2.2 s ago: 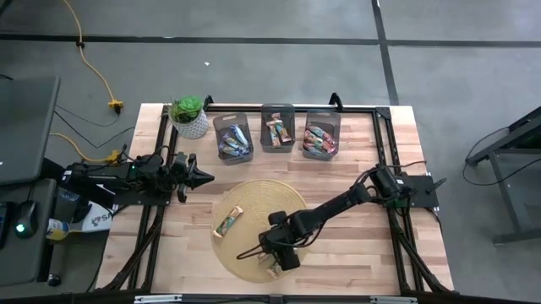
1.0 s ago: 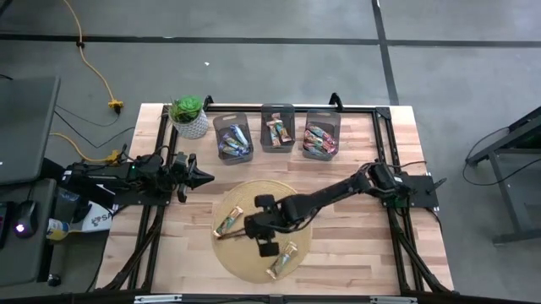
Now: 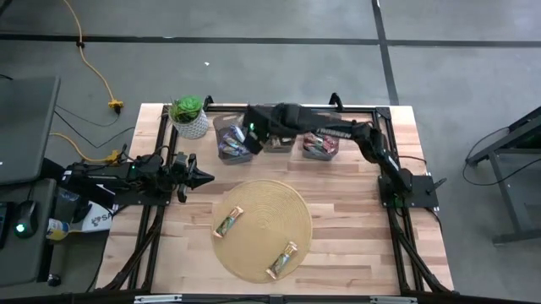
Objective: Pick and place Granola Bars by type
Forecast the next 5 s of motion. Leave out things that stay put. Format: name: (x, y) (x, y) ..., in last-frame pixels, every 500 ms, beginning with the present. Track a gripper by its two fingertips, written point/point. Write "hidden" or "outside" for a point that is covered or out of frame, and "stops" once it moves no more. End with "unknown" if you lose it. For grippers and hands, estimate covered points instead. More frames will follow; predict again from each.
robot's right gripper: (259, 131)/(262, 129) (283, 109)/(286, 108) (278, 130)/(280, 128) (280, 133)/(284, 129) (274, 136)/(276, 129) (278, 133)/(277, 125) (269, 151)/(265, 143) (252, 163)/(249, 153) (247, 195)/(245, 185) (261, 253)/(258, 241) (266, 263)/(263, 252)

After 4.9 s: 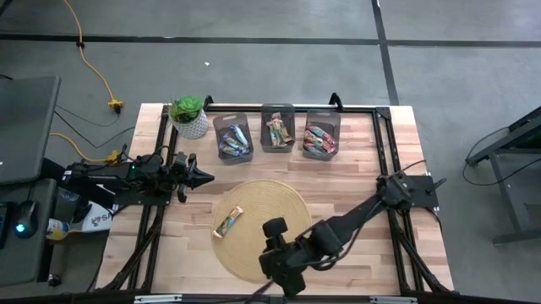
robot's right gripper: (268, 264)/(264, 252) (273, 257)/(268, 247) (277, 260)/(271, 252) (279, 264)/(273, 256) (280, 266)/(274, 258) (281, 268)/(275, 260) (279, 270)/(273, 262) stops

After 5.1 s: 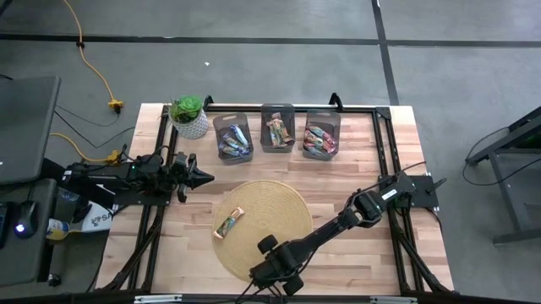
green granola bar: hidden hidden hidden hidden (221, 157) (236, 125) hidden (278, 117) (280, 126) stops
robot's right gripper: (279, 270)/(276, 264) (275, 265)/(272, 259) (254, 258)/(252, 251) (211, 231)/(211, 223) (211, 172)/(213, 163) (233, 129)/(239, 121) (248, 79)/(254, 75) (261, 91)/(266, 88) (264, 119)/(268, 116) (272, 121)/(276, 118) (270, 123)/(275, 120)

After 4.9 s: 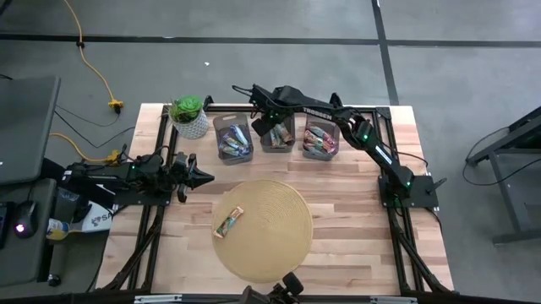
robot's left gripper: (214, 178)/(214, 178) (214, 178)/(214, 178) (214, 178)/(214, 178) (214, 178)/(214, 178) (214, 178)/(214, 178) (214, 178)/(214, 178) (214, 178)/(214, 178) (214, 178)/(214, 178) (214, 178)/(214, 178) (214, 175)/(214, 176) (212, 160)/(212, 160)
robot's right gripper: (270, 123)/(275, 120) (268, 122)/(274, 117) (242, 110)/(247, 104) (212, 124)/(213, 113) (206, 187)/(204, 172) (220, 202)/(218, 189) (269, 168)/(270, 165) (296, 161)/(296, 160) (343, 147)/(343, 147) (357, 149)/(357, 149) (348, 155)/(348, 155)

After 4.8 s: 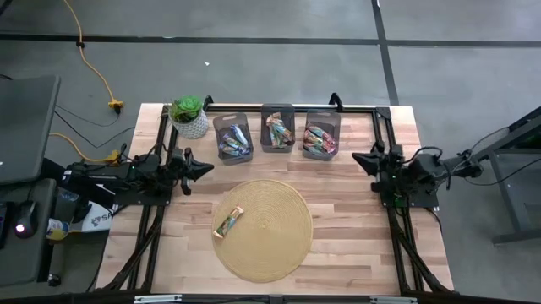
robot's left gripper: (214, 167)/(214, 167) (212, 157)/(212, 157) (211, 156)/(211, 156) (211, 158)/(211, 158) (209, 171)/(209, 171) (219, 190)/(219, 190) (215, 200)/(215, 200) (217, 220)/(220, 222) (221, 214)/(229, 221) (226, 220)/(236, 226) (226, 221)/(236, 228)
robot's right gripper: (353, 154)/(353, 154) (347, 151)/(347, 151) (338, 168)/(338, 168) (334, 181)/(334, 181) (334, 176)/(334, 176) stops

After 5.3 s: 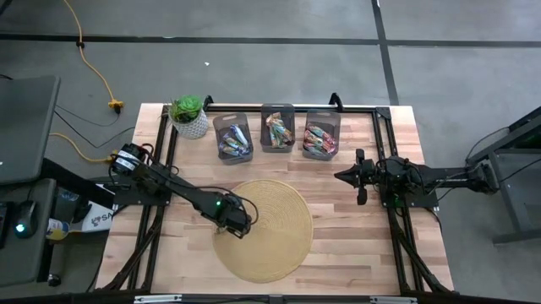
green granola bar: (228, 222) (229, 223) hidden (263, 169) (281, 128) (276, 107) (277, 131) stops
robot's left gripper: (226, 221)/(233, 226) (227, 225)/(230, 227) (234, 208)/(238, 210) (261, 163)/(264, 167) (275, 118)/(278, 121) (279, 105)/(282, 106) (275, 125)/(278, 126) (274, 124)/(278, 126) (275, 124)/(284, 130) (299, 141)/(302, 147) (314, 162)/(314, 162)

